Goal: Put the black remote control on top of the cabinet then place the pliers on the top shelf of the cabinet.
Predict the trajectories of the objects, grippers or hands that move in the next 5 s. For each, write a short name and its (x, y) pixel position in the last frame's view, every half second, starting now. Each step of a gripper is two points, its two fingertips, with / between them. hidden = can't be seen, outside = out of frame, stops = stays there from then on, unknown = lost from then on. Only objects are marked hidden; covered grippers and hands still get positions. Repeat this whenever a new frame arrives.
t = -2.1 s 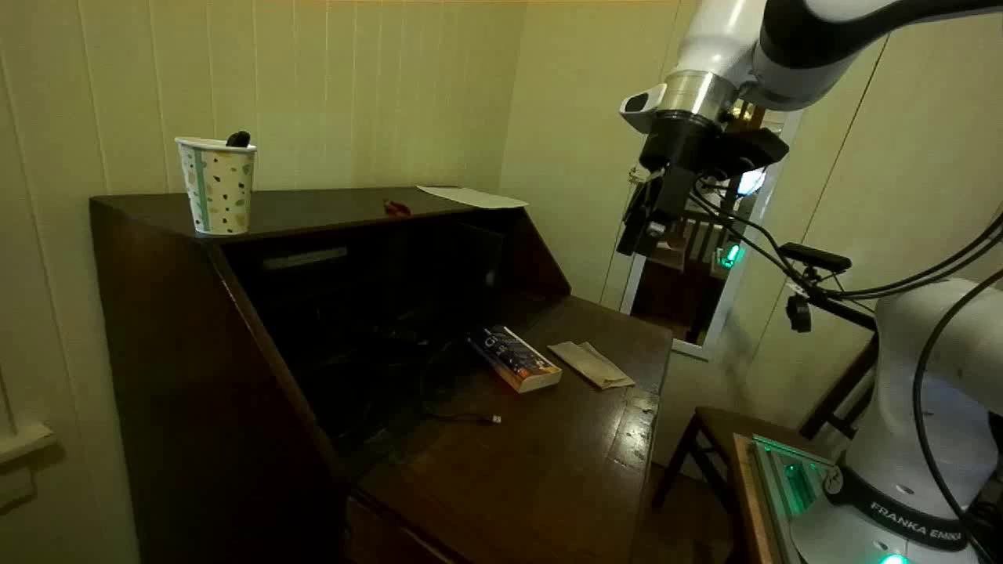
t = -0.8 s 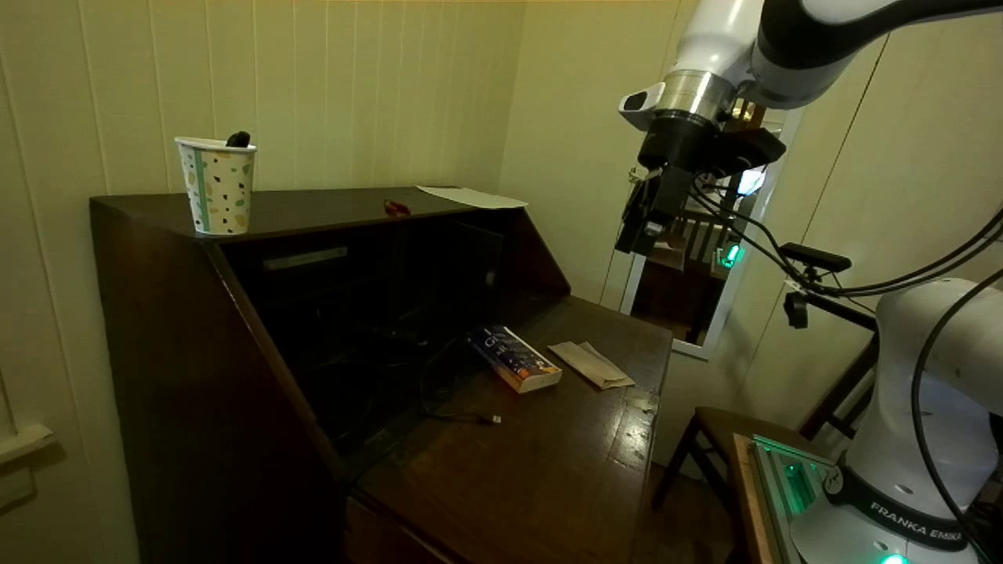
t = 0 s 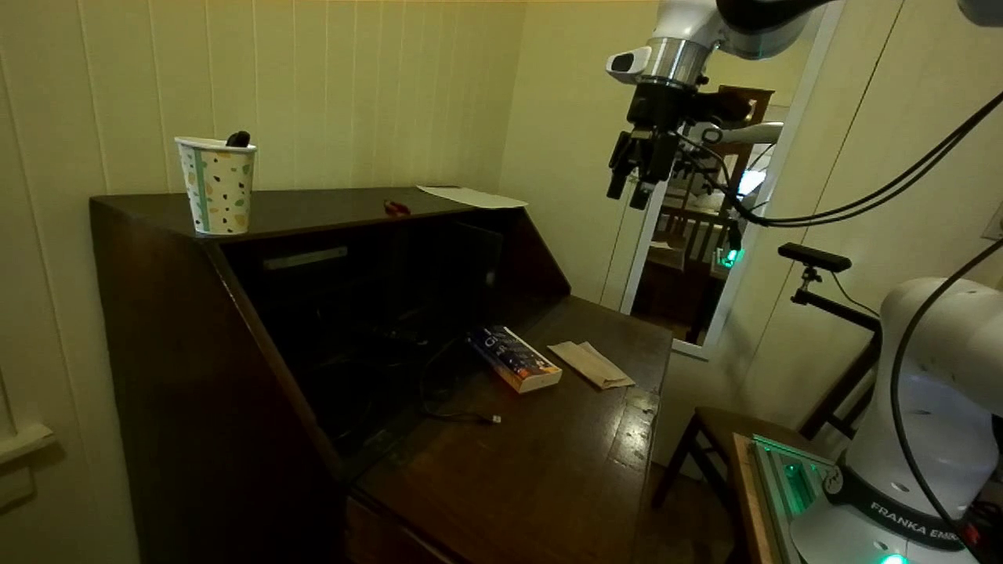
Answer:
gripper: (614, 198)/(635, 208) (602, 191)/(619, 203) (554, 192)/(559, 212) (531, 212)/(535, 233) (524, 219)/(527, 241) (478, 260)/(480, 282) (466, 277)/(466, 298) (454, 290)/(448, 312) (438, 303)/(431, 325) (432, 317)/(426, 340) (426, 323)/(420, 346)

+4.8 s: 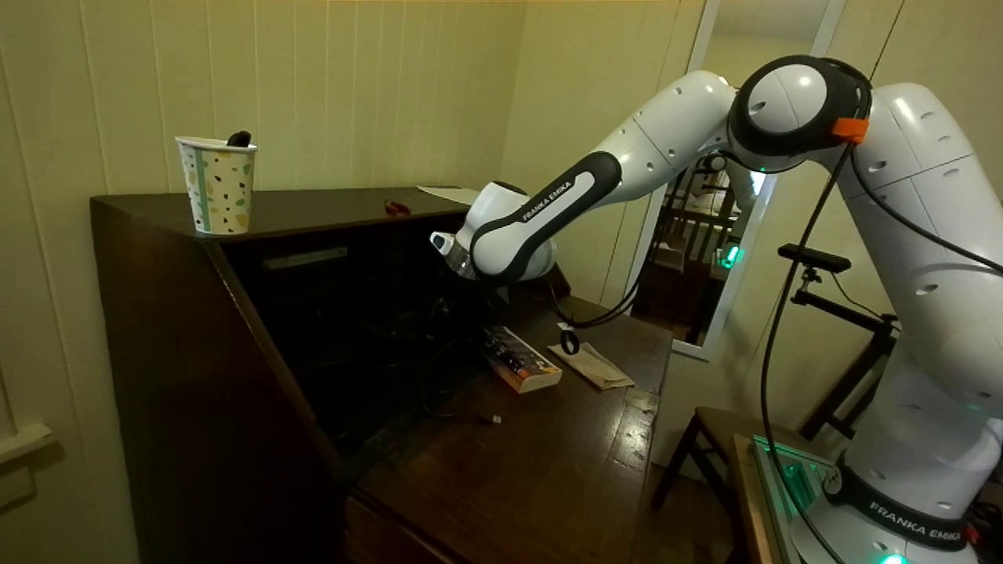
black remote control: (395, 335) (395, 335) (395, 335) (430, 345) (465, 356) (499, 360) (514, 279) (528, 199) (513, 149) (491, 134) (447, 138)
black USB cable: (444, 392) (444, 392) (444, 392) (458, 410) (472, 429) (486, 447) stops
gripper: (430, 321)/(425, 343) (419, 326)/(413, 348) (416, 335)/(412, 351) (429, 340)/(424, 354) (487, 353)/(485, 369) (533, 343)/(532, 364) (553, 281)/(546, 303) (566, 205)/(554, 223) (539, 145)/(526, 158) (526, 147)/(513, 159) (476, 143)/(465, 153)

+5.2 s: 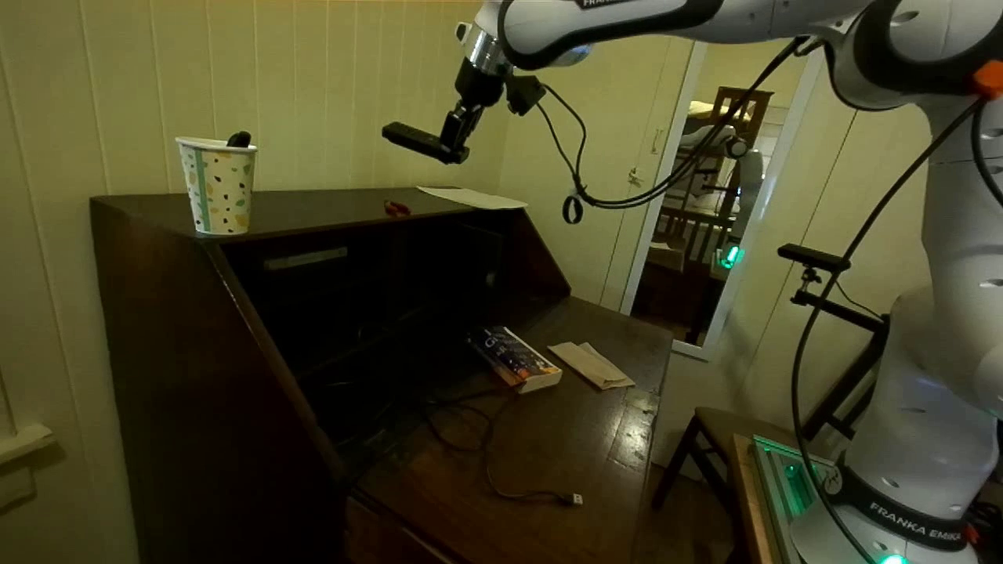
black remote control: (425, 143) (414, 134) (384, 170) (364, 185) (343, 184) (339, 193) (340, 198) stops
gripper: (457, 150)/(446, 159) (445, 140)/(433, 149) (415, 179)/(400, 186) (399, 189)/(385, 196) (379, 194)/(370, 201) (375, 203)/(368, 210) (377, 199)/(367, 207) (385, 189)/(368, 197) (407, 148)/(376, 147) (418, 149)/(385, 146) (420, 149)/(384, 144)

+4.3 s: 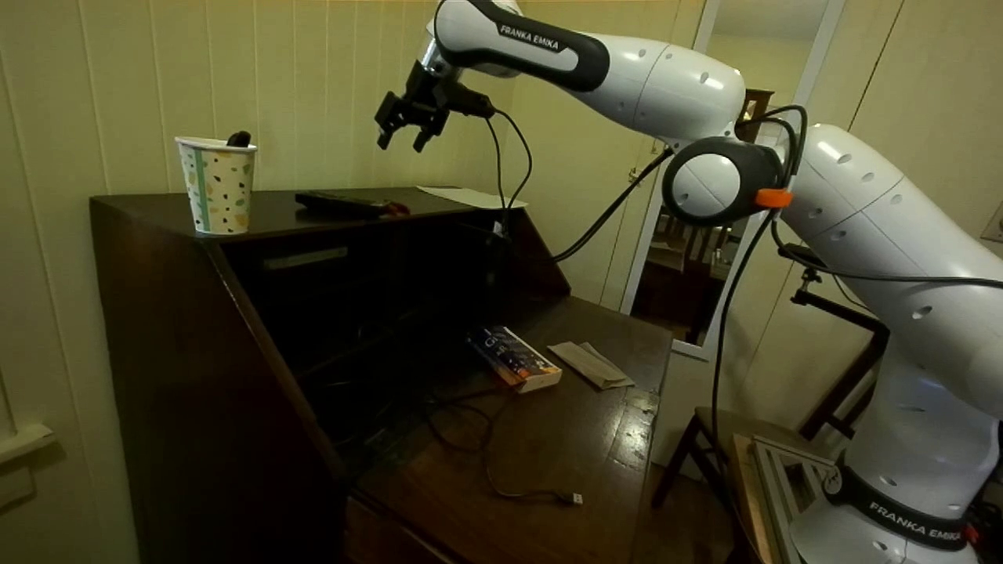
gripper: (418, 148)/(385, 146) (418, 148)/(384, 145) (421, 150)/(383, 143) (426, 164)/(388, 156) (434, 195)/(396, 191) (435, 198)/(398, 194) (437, 200)/(400, 197) (431, 204)/(394, 201) (425, 202)/(387, 199) (423, 207)/(387, 206) (415, 208)/(395, 208)

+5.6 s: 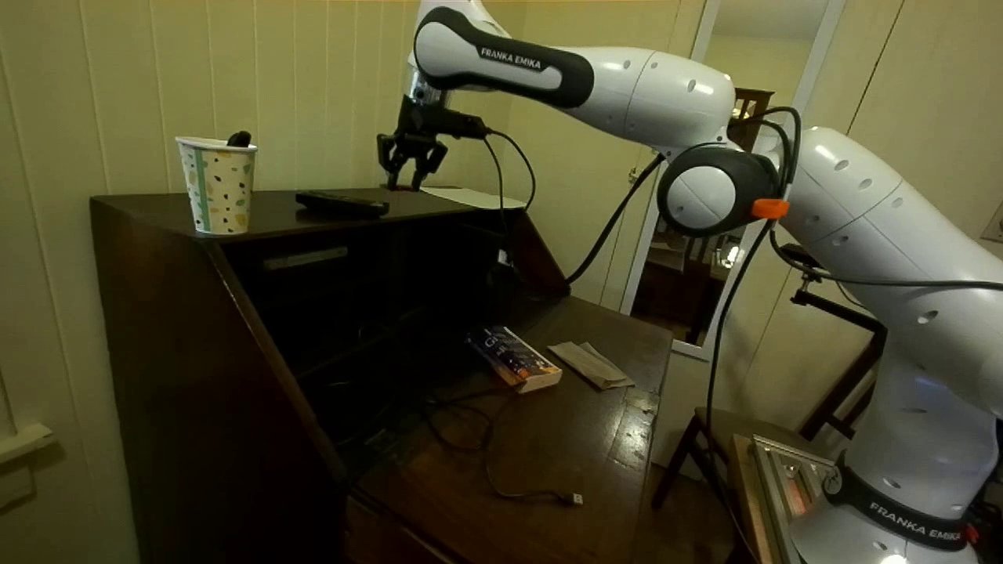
red-handled pliers: (400, 186) (419, 200) (422, 237) (413, 243) (411, 250) (413, 254) (394, 245) (385, 242) (386, 248) (387, 254) (380, 259)
gripper: (416, 188)/(395, 188) (440, 196)/(417, 198) (444, 233)/(418, 236) (422, 239)/(395, 238) (436, 249)/(412, 253) (433, 245)/(410, 253) (409, 240)/(382, 245) (404, 241)/(376, 244) (404, 244)/(377, 247) (403, 253)/(377, 257) (391, 253)/(369, 260)

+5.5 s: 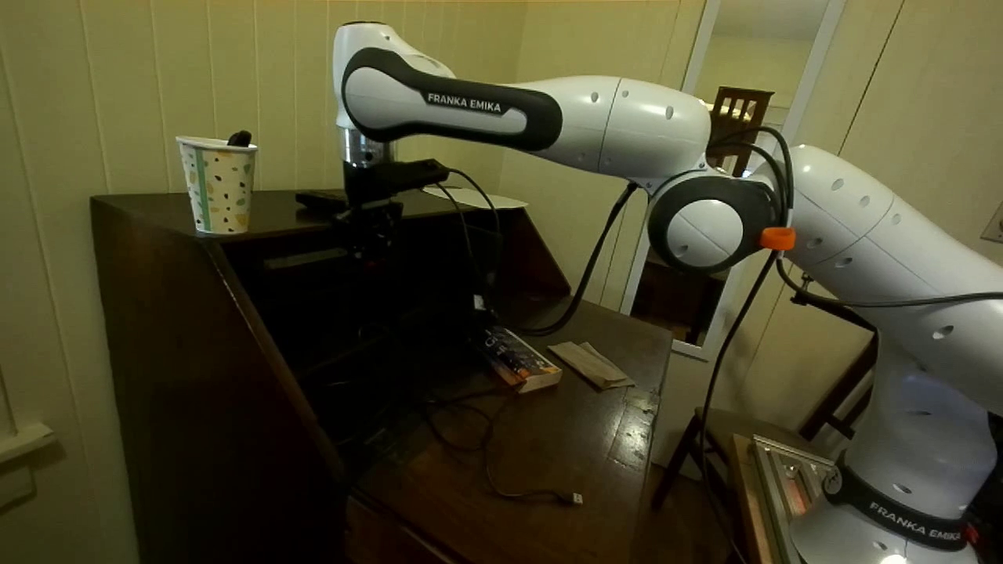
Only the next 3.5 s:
red-handled pliers: (373, 263) (370, 265) (368, 267) (367, 269) (362, 310) (357, 354) (355, 361) (354, 365)
gripper: (384, 258)/(365, 267) (378, 258)/(360, 268) (378, 255)/(360, 265) (375, 254)/(357, 264) (380, 250)/(353, 265) (390, 250)/(356, 268) (397, 219)/(348, 229) (405, 144)/(344, 136)

